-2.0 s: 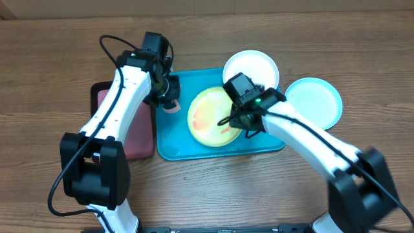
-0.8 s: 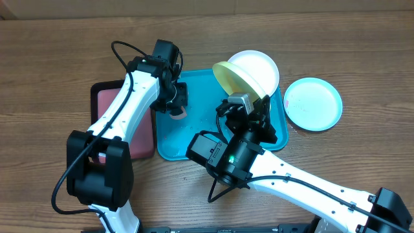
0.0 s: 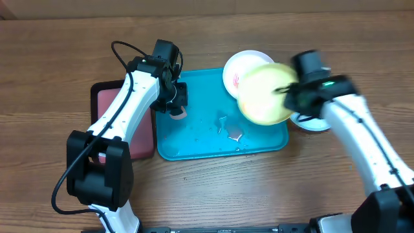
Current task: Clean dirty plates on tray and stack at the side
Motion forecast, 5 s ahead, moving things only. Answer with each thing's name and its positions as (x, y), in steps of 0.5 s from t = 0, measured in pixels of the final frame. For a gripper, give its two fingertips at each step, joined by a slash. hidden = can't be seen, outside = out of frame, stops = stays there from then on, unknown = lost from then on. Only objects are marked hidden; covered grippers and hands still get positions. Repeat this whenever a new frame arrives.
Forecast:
yellow plate: (268, 94) (312, 95) (313, 104) stops
white plate: (251, 76) (251, 76) (251, 76) (251, 76) (246, 84) (234, 102) (230, 110) (228, 110) (219, 112) (206, 114) (205, 114)
green and pink sponge: (178, 113) (178, 113) (178, 113) (178, 112) (178, 112) (178, 112) (179, 112) (179, 112) (183, 113) (192, 116) (198, 119)
robot's left gripper: (178, 106)/(178, 106) (178, 105)/(178, 105) (178, 105)/(178, 105) (178, 105)/(178, 105) (178, 105)/(178, 105) (178, 105)/(178, 105) (178, 105)/(179, 105) (178, 104)/(179, 104) (181, 102)/(181, 102) (192, 114)/(193, 114) (212, 123)/(213, 123)
robot's right gripper: (300, 104)/(300, 104) (347, 111)/(347, 111) (329, 117)/(337, 125) (290, 84)/(298, 89) (271, 96)/(274, 99) (261, 114)/(262, 115) (246, 114)/(266, 113) (249, 100)/(258, 98) (248, 115)/(248, 115) (235, 122)/(235, 122) (235, 122)/(235, 122)

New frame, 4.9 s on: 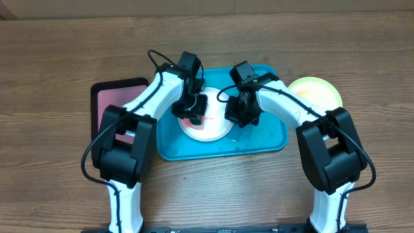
white plate: (206, 114) (204, 112) (204, 112) (204, 112) (204, 112) (199, 117) stops
green and pink sponge: (195, 120) (207, 116) (189, 117) (206, 115) (186, 109) (206, 122) (204, 113) (207, 122) (208, 116) (199, 114) (187, 113)
robot's left gripper: (204, 119)/(204, 119) (206, 110)/(206, 110) (182, 107)/(182, 107) (208, 108)/(208, 108) (181, 102)/(181, 102) (209, 118)/(209, 118) (201, 106)/(202, 106) (200, 119)/(200, 119) (213, 110)/(213, 110) (185, 111)/(186, 111) (203, 112)/(203, 112)
robot's right gripper: (235, 122)/(235, 122) (234, 121)/(234, 121) (234, 121)/(234, 121) (234, 121)/(234, 121) (234, 121)/(234, 121) (227, 123)/(227, 123) (226, 124)/(226, 124) (224, 125)/(224, 125) (227, 122)/(227, 122) (224, 124)/(224, 124) (224, 124)/(224, 124)

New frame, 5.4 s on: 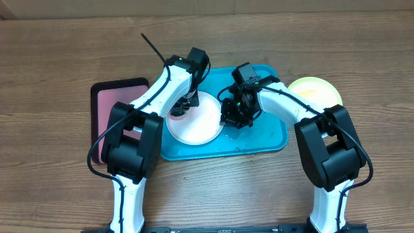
white plate: (195, 118) (200, 118) (224, 109) (254, 97) (257, 88) (254, 80) (268, 77) (324, 75) (314, 96) (314, 101) (314, 104)
green and pink sponge: (178, 113) (196, 118) (195, 114) (189, 108) (189, 106) (191, 106) (191, 106) (191, 105) (188, 110) (169, 115) (154, 120)
robot's left gripper: (176, 108)/(176, 108) (201, 120)/(201, 120) (190, 103)/(190, 103) (189, 102)/(189, 102) (189, 101)/(189, 101) (191, 101)/(191, 101) (191, 101)/(191, 101) (192, 100)/(192, 100) (186, 103)/(186, 103) (167, 99)/(167, 99) (145, 119)/(145, 119)
robot's right gripper: (224, 124)/(224, 124) (228, 125)/(228, 125) (256, 119)/(256, 119) (286, 107)/(286, 107) (287, 101)/(287, 101) (282, 96)/(282, 96) (296, 97)/(296, 97) (346, 97)/(346, 97) (329, 108)/(342, 120) (319, 101)/(336, 114) (290, 94)/(311, 104)

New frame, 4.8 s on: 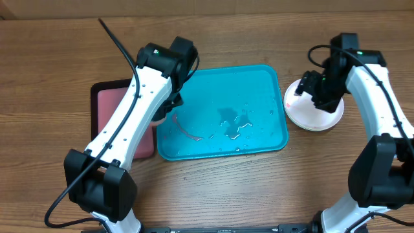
green and pink sponge: (158, 118) (149, 123) (141, 127) hidden hidden (138, 133) hidden hidden hidden hidden (137, 131)
robot's left gripper: (152, 111)/(152, 110) (145, 120)/(145, 120) (138, 121)/(138, 121) (123, 123)/(123, 123) (116, 128)/(127, 127) (115, 134)/(129, 132) (122, 130)/(149, 128) (141, 139)/(177, 149) (145, 139)/(181, 151) (134, 123)/(169, 137) (134, 131)/(167, 145)
robot's right gripper: (297, 95)/(317, 106) (289, 94)/(311, 104) (289, 94)/(311, 104) (290, 95)/(311, 104) (290, 95)/(311, 105) (287, 92)/(314, 103) stops

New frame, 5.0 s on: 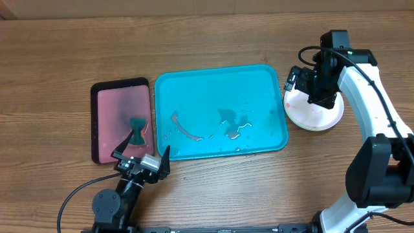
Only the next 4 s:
robot's right gripper: (286, 89)/(314, 101) (286, 89)/(314, 101) (286, 89)/(314, 101) (282, 75)/(313, 83) (297, 77)/(336, 74) (290, 131)/(324, 124) (287, 136)/(319, 129) (286, 136)/(319, 129) unknown

